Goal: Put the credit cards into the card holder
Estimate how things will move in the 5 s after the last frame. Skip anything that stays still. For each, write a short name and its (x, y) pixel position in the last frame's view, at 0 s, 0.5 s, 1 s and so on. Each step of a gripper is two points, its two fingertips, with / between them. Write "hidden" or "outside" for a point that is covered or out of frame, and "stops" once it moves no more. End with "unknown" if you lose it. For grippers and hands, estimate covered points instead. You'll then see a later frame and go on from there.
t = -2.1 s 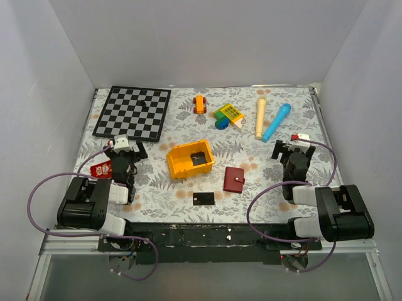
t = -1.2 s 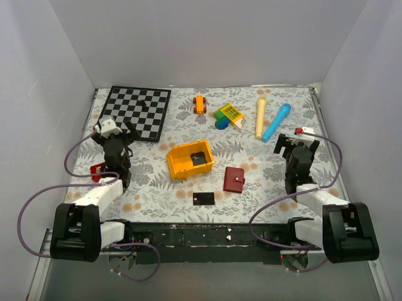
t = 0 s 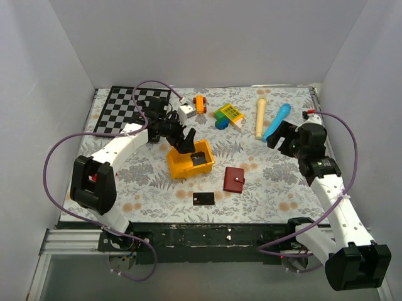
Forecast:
yellow plastic bin: (190, 159) (190, 159) (191, 157) (190, 148) (178, 141) stops
robot's left gripper: (184, 138)/(196, 151) (182, 149)/(193, 160) (184, 148)/(186, 149) (180, 140)/(181, 141) (165, 140)/(167, 140) (151, 147)/(168, 147) (140, 117)/(165, 117) (158, 108)/(182, 114) (213, 167)/(229, 172) (223, 182)/(234, 183) (223, 181)/(233, 181)
robot's right gripper: (268, 138)/(285, 145) (265, 144)/(281, 151) (263, 145)/(279, 152) (262, 145)/(278, 152) (262, 146)/(278, 153) (263, 150)/(279, 156) (257, 159)/(275, 163) (252, 166)/(271, 169) (246, 171)/(263, 174) (244, 172)/(257, 175) (241, 173)/(252, 176)

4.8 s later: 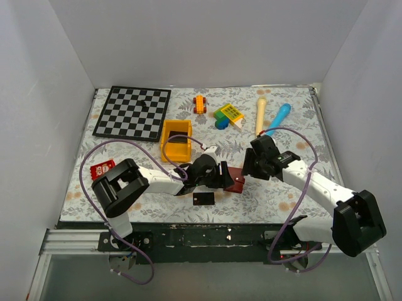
red card holder: (234, 180) (234, 180) (236, 180) (237, 179) (238, 180) (238, 181) (239, 182) (241, 185) stops
robot's left gripper: (223, 181)/(234, 182) (224, 179)/(233, 180) (226, 178)/(232, 178) (227, 177)/(232, 178) (227, 177)/(232, 178) (228, 178)/(232, 178) (231, 186)/(235, 186) stops
robot's right gripper: (242, 173)/(254, 176) (239, 174)/(250, 177) (237, 175)/(247, 178) (238, 176)/(245, 178) (238, 176)/(245, 177) (241, 183)/(249, 185) (241, 182)/(250, 184) (242, 181)/(249, 182) (243, 182)/(246, 182) (245, 181)/(245, 181) (254, 180)/(254, 180)

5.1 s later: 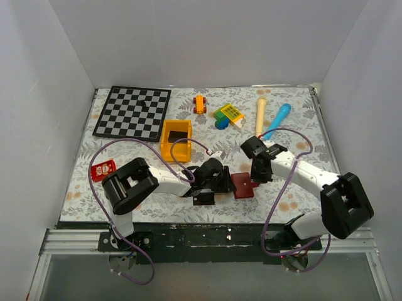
red card holder: (242, 186) (244, 187) (242, 186) (239, 181) (228, 175) (231, 176) (235, 178) (239, 179) stops
robot's left gripper: (232, 188)/(236, 188) (232, 188)/(236, 188) (229, 187)/(234, 187) (215, 163)/(228, 162) (208, 164)/(222, 164) (209, 171)/(220, 171) (214, 174)/(221, 174) (213, 175)/(220, 175) (216, 173)/(222, 174) (220, 172)/(227, 173) (221, 172)/(227, 173)
robot's right gripper: (259, 182)/(259, 182) (265, 188)/(265, 188) (262, 182)/(262, 182) (260, 164)/(260, 164) (240, 163)/(240, 163) (253, 175)/(253, 175) (263, 187)/(263, 187) (269, 188)/(269, 188) (270, 191)/(270, 191) (266, 186)/(273, 188) (256, 167)/(261, 168)

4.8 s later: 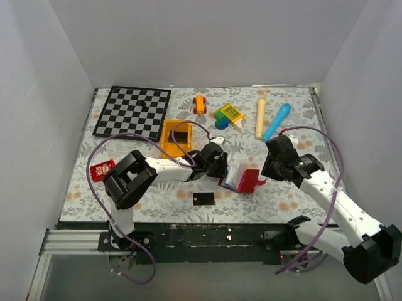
robot's left gripper: (221, 172)/(227, 173) (221, 172)/(227, 173) (221, 172)/(227, 173) (223, 174)/(229, 175) (225, 172)/(226, 172) (229, 172)/(230, 172) (238, 171)/(239, 171) (230, 172)/(231, 173) (227, 173)/(228, 173) (222, 174)/(223, 174) (223, 174)/(224, 174)
robot's right gripper: (263, 172)/(268, 174) (247, 173)/(247, 173) (254, 186)/(254, 186) (254, 186)/(254, 186) (254, 186)/(254, 186) (254, 186)/(254, 186) (254, 175)/(259, 177) (250, 179)/(250, 179) (253, 185)/(253, 185) stops

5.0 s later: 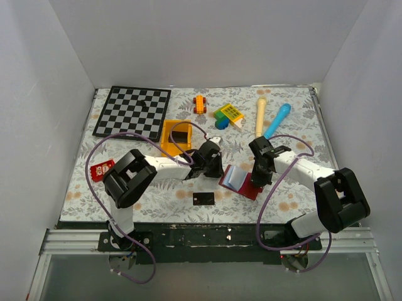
red card holder: (241, 182) (244, 183) (248, 184) (252, 185) stops
robot's left gripper: (223, 174)/(224, 174) (228, 176)/(229, 176) (234, 182)/(235, 182) (235, 183)/(236, 184) (234, 181)/(235, 181) (237, 179)/(238, 180) (233, 179)/(234, 179) (228, 179)/(229, 179) (231, 181)/(232, 181) (235, 182)/(235, 183) (241, 182)/(242, 183)
robot's right gripper: (255, 186)/(255, 186) (256, 187)/(256, 187) (255, 187)/(255, 187) (261, 183)/(261, 183) (263, 179)/(264, 180) (260, 182)/(261, 182) (261, 184)/(262, 184) (261, 186)/(262, 186) stops

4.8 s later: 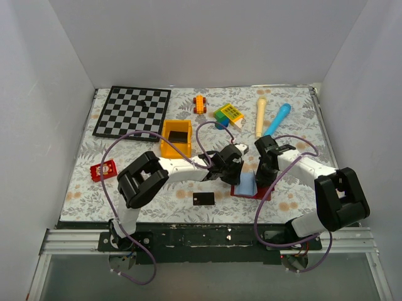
robot's left gripper: (239, 182)/(240, 183) (246, 183)/(247, 183) (249, 184)/(250, 184) (250, 184)/(251, 184) (250, 184)/(251, 184) (250, 184)/(251, 184) (250, 184)/(251, 184) (250, 184)/(251, 184) (249, 184)/(249, 184) (227, 177)/(228, 177) (229, 176)/(230, 176)
robot's right gripper: (259, 186)/(260, 186) (255, 185)/(256, 185) (262, 181)/(263, 181) (256, 174)/(259, 175) (252, 180)/(253, 181) (262, 183)/(264, 184) (271, 177)/(273, 178) (257, 181)/(262, 183) (255, 183)/(259, 185) (253, 182)/(256, 183) (253, 182)/(255, 183)

